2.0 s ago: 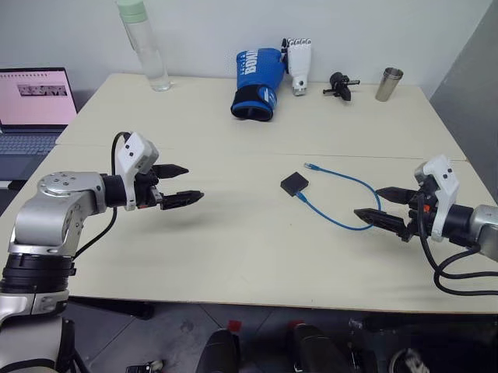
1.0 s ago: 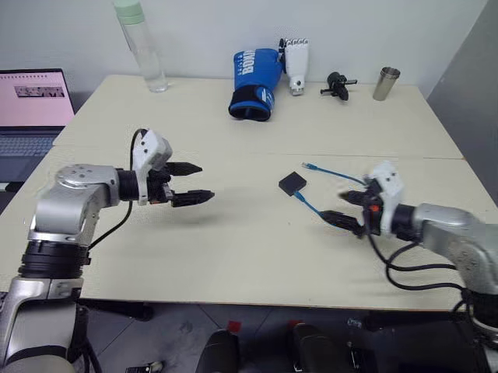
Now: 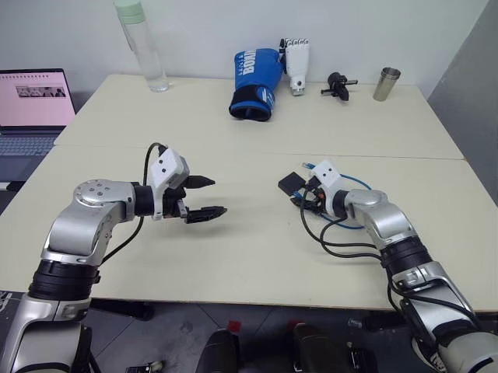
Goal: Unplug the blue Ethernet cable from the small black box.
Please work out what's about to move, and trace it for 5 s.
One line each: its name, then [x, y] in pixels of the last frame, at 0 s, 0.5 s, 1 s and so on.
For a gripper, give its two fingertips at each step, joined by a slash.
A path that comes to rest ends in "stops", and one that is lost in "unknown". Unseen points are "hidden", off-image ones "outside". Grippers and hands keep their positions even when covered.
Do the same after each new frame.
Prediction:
small black box: [292, 184] [295, 186] [294, 127] [261, 138] [261, 138] [260, 141] [262, 145] [267, 146] stops
blue Ethernet cable: [341, 197] [343, 197] [342, 154] [317, 153] [317, 153] [318, 155] [320, 158] stops
left gripper: [215, 183]/[227, 210] [216, 180]/[229, 208] [232, 139]/[247, 158] [258, 133]/[269, 155] [265, 137]/[270, 147] [263, 140]/[267, 147] [264, 143]/[268, 150] [268, 143]/[272, 151] stops
right gripper: [304, 187]/[290, 199] [305, 194]/[300, 198] [309, 132]/[307, 138] [279, 139]/[279, 147] [278, 138]/[278, 146] [282, 137]/[281, 154] [289, 137]/[286, 165] [287, 141]/[284, 164] [286, 146]/[282, 162] [289, 149]/[283, 158] [289, 149]/[283, 159]

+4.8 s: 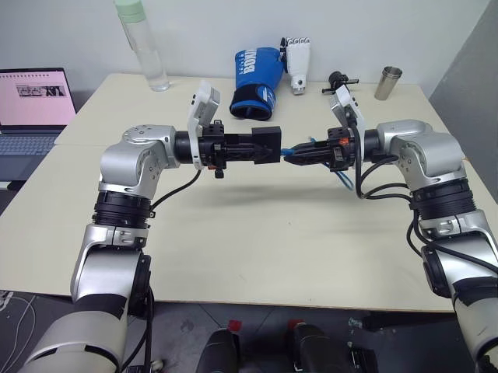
small black box: [267, 145] [267, 145] [268, 146] [268, 146] [268, 147] [268, 148] [268, 149] [268, 150] [258, 148] stops
blue Ethernet cable: [321, 161] [322, 161] [322, 161] [322, 162] [323, 162] [324, 163] [325, 164] [326, 165] [343, 173] [345, 183] [346, 192]
left gripper: [268, 142]/[272, 150] [269, 143]/[273, 151] [269, 143]/[273, 151] [269, 143]/[273, 151] [270, 145]/[274, 153] [270, 146]/[274, 154] [270, 147]/[274, 154] [270, 147]/[274, 155] [260, 147]/[263, 155] stops
right gripper: [289, 149]/[283, 159] [289, 149]/[283, 159] [288, 149]/[283, 159] [287, 149]/[282, 159] [284, 149]/[282, 159] [285, 149]/[284, 159] [289, 151]/[287, 159] [293, 153]/[290, 160] [316, 168]/[312, 177] [322, 183]/[316, 197] [327, 194]/[320, 215]

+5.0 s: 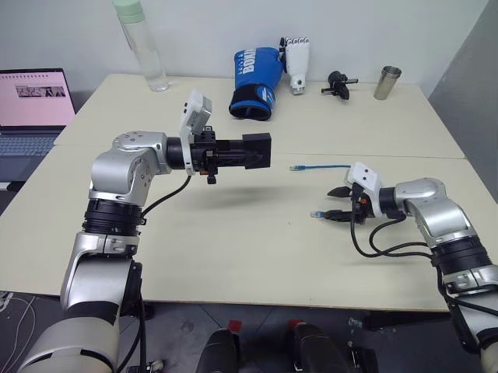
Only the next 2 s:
small black box: [257, 151] [232, 147] [208, 153] [198, 165] [198, 169]
left gripper: [259, 149]/[262, 157] [234, 145]/[238, 151] [207, 152]/[214, 157] [193, 164]/[206, 168] [179, 162]/[199, 172]
right gripper: [327, 194]/[320, 215] [315, 146]/[305, 173] [306, 140]/[290, 168] [307, 151]/[286, 177] [322, 159]/[301, 183]

